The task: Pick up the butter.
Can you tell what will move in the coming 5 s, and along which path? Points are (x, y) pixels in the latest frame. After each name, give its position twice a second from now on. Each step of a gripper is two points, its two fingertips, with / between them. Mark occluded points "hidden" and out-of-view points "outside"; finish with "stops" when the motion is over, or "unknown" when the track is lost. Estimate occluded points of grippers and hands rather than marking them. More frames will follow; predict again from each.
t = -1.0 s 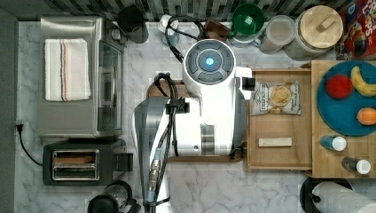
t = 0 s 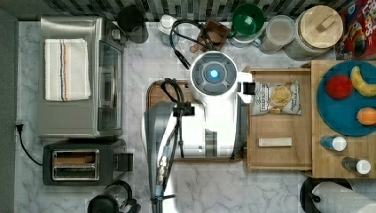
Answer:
gripper: (211, 95)/(207, 91) (230, 106)/(226, 102) (260, 117)/(258, 112) (276, 124)/(272, 113) (287, 135)/(279, 110) (294, 142)/(290, 116) (281, 158)/(279, 133) (274, 159)/(273, 135) (277, 158)/(276, 135) (277, 156)/(277, 133) (279, 149)/(278, 139)

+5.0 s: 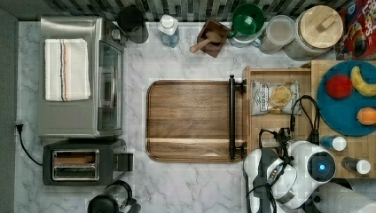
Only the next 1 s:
gripper: (279, 149)/(278, 139) (280, 146)/(279, 141) (281, 142)/(280, 137)

